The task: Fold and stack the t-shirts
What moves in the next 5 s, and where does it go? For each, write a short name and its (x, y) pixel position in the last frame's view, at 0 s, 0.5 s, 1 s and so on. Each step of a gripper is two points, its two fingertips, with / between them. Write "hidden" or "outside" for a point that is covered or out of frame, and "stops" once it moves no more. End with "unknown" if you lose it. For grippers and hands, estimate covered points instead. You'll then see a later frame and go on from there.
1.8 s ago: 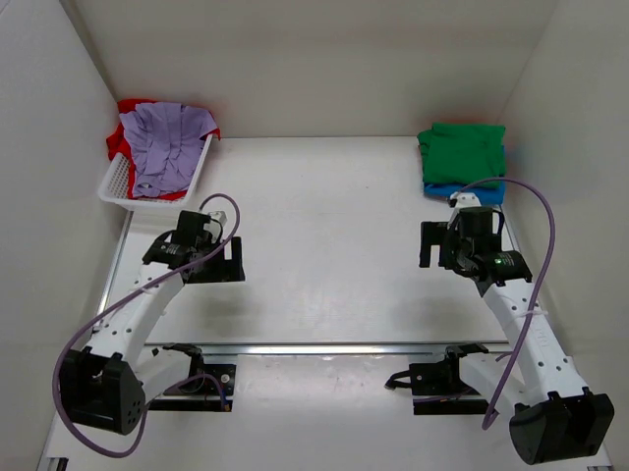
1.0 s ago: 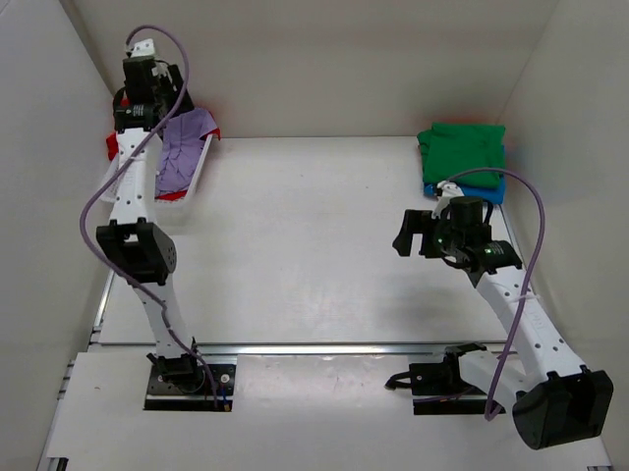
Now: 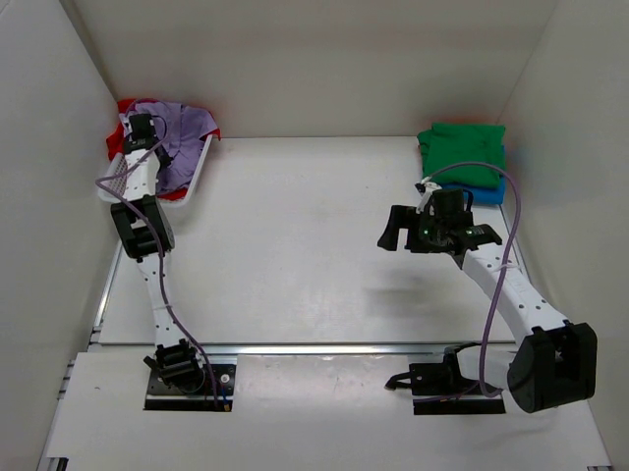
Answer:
purple t-shirt: (166, 145) (201, 134) (282, 196) (306, 269) (296, 290) (296, 290) (296, 290) (323, 234) (308, 225) (314, 219) (322, 226)
robot's left gripper: (160, 167)/(164, 165) (166, 101)/(171, 99) (234, 77)/(238, 78) (248, 270)/(263, 257) (253, 292)/(271, 284) (248, 315)/(268, 304) (253, 265)/(253, 265) (205, 158)/(205, 158) (162, 124)/(162, 124) (207, 132)/(207, 132) (221, 184)/(221, 184)
robot's right gripper: (379, 243)/(406, 244) (379, 239)/(406, 240) (385, 250)/(413, 251) (389, 257)/(417, 259) (356, 289)/(382, 286) (347, 256)/(355, 256) (353, 244)/(353, 244) (473, 162)/(473, 162) (485, 156)/(485, 156) (457, 154)/(457, 154) (371, 204)/(391, 202)

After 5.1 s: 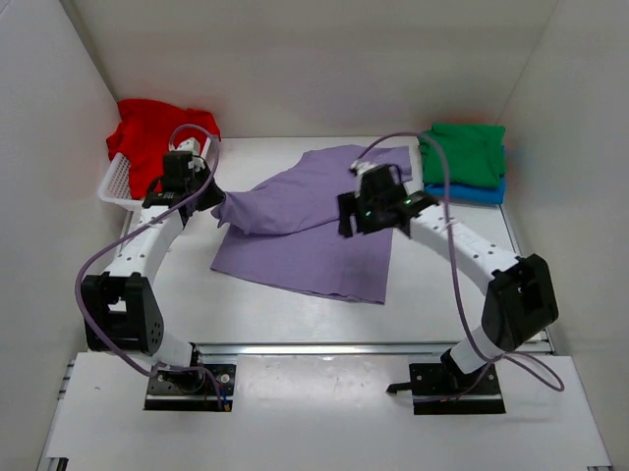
purple t-shirt: (323, 228) (320, 229) (334, 239) (336, 243) (330, 240) (305, 247) (294, 233) (320, 231) (333, 234) (333, 234) (331, 227)
robot's left gripper: (223, 195)/(223, 195) (215, 193)/(215, 193) (210, 194)/(210, 194) (234, 229)/(234, 229) (231, 234)/(231, 234) (194, 153)/(194, 153) (164, 82)/(164, 82) (231, 122)/(245, 111) (269, 215)/(289, 208) (297, 272)/(319, 267) (298, 269)/(299, 269)
robot's right gripper: (342, 230)/(362, 225) (302, 280)/(323, 270) (388, 273)/(388, 273) (339, 303)/(361, 292) (320, 328)/(320, 328) (359, 250)/(359, 250) (437, 198)/(437, 198) (417, 151)/(436, 154) (418, 229)/(439, 233) (417, 269)/(436, 274) (409, 276)/(423, 279)

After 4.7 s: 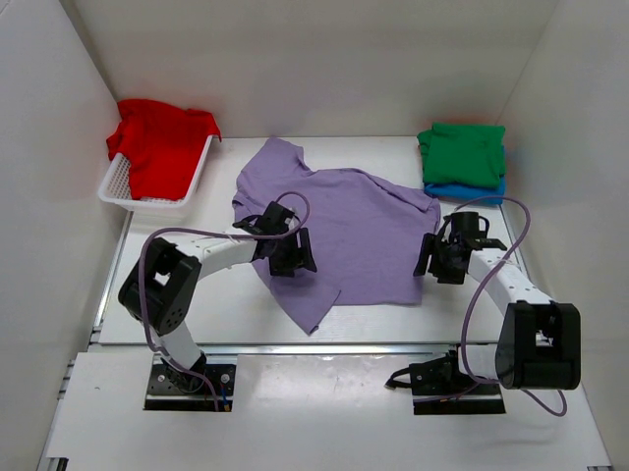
purple t-shirt: (333, 234) (330, 222) (326, 216) (320, 235) (320, 235) (320, 235) (328, 228) (328, 227) (322, 229) (316, 226) (313, 216)
robot's left gripper: (293, 274)/(316, 268) (293, 267)/(293, 267) (237, 266)/(237, 266) (233, 297)/(249, 288) (242, 307)/(258, 296) (256, 293)/(256, 293) (237, 262)/(237, 262) (228, 258)/(228, 258) (218, 234)/(218, 234) (221, 218)/(221, 218) (220, 217)/(220, 217)
robot's right gripper: (415, 273)/(435, 278) (410, 279)/(410, 279) (420, 259)/(420, 259) (420, 265)/(420, 265) (419, 271)/(419, 271) (416, 271)/(429, 273) (419, 292)/(433, 295) (414, 264)/(414, 264) (404, 299)/(419, 301) (385, 282)/(385, 282) (413, 209)/(416, 209)

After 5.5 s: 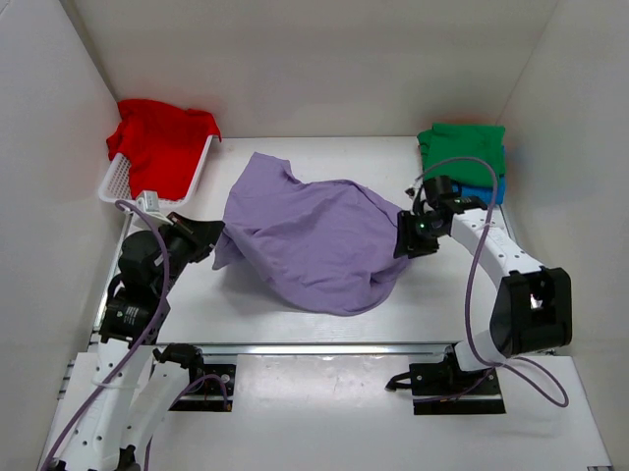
purple t-shirt: (311, 240) (310, 239) (309, 237) (310, 210) (301, 220) (312, 224) (326, 188) (330, 176) (329, 237) (331, 236) (330, 229)
robot's left gripper: (221, 222)/(221, 222) (222, 227)/(222, 227) (222, 227)/(222, 227) (197, 150)/(197, 150) (76, 78)/(76, 78) (223, 99)/(223, 99) (182, 39)/(182, 39) (245, 249)/(245, 249) (242, 281)/(242, 281) (231, 263)/(231, 263) (232, 237)/(232, 237)
robot's right gripper: (395, 255)/(405, 255) (385, 295)/(395, 296) (382, 280)/(382, 280) (457, 187)/(457, 187) (529, 135)/(529, 135) (430, 152)/(430, 152) (479, 99)/(479, 99) (425, 258)/(425, 258) (431, 286)/(431, 286) (447, 292)/(447, 292) (442, 275)/(442, 275)

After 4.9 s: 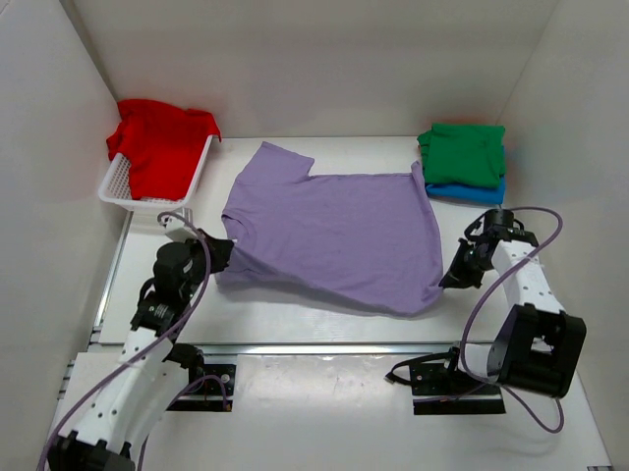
purple t-shirt: (330, 230) (327, 226) (327, 222) (326, 221) (326, 221) (323, 224) (315, 234) (310, 242) stops
robot's left gripper: (231, 241)/(231, 241) (232, 227)/(232, 227) (228, 217)/(228, 217) (218, 207)/(230, 202) (228, 255)/(242, 248) (243, 259)/(243, 259) (225, 283)/(225, 283) (217, 266)/(218, 265) (229, 295)/(229, 295) (228, 240)/(233, 237) (229, 196)/(249, 190)
robot's right gripper: (440, 284)/(440, 284) (443, 265)/(443, 265) (442, 248)/(442, 248) (441, 235)/(446, 238) (436, 256)/(443, 259) (400, 261)/(406, 262) (368, 279)/(373, 280) (387, 288)/(393, 289) (421, 300)/(427, 301) (439, 256)/(445, 257) (414, 219)/(427, 221)

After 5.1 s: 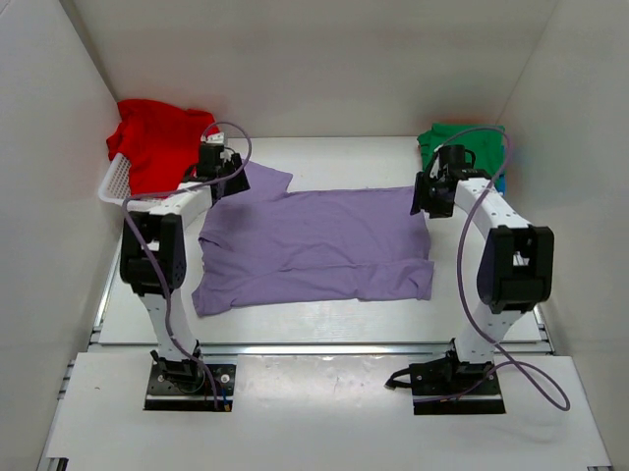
purple t-shirt: (310, 242) (310, 242) (310, 242) (310, 243) (310, 243) (311, 251) (313, 264) (313, 266) (314, 268) (320, 257) (325, 246)
robot's left gripper: (227, 188)/(247, 183) (218, 182)/(241, 177) (226, 183)/(240, 181) (231, 186)/(235, 185) (234, 189)/(234, 189) (222, 200)/(222, 200) (215, 242)/(215, 242) (211, 246)/(211, 246) (202, 270)/(221, 265) (242, 283)/(247, 282) (281, 189)/(284, 188)
robot's right gripper: (414, 212)/(428, 214) (418, 202)/(431, 204) (420, 195)/(434, 198) (407, 192)/(419, 194) (410, 187)/(410, 187) (419, 192)/(419, 192) (419, 234)/(419, 234) (426, 235)/(426, 235) (426, 247)/(440, 251) (413, 235)/(414, 235) (370, 303)/(370, 303)

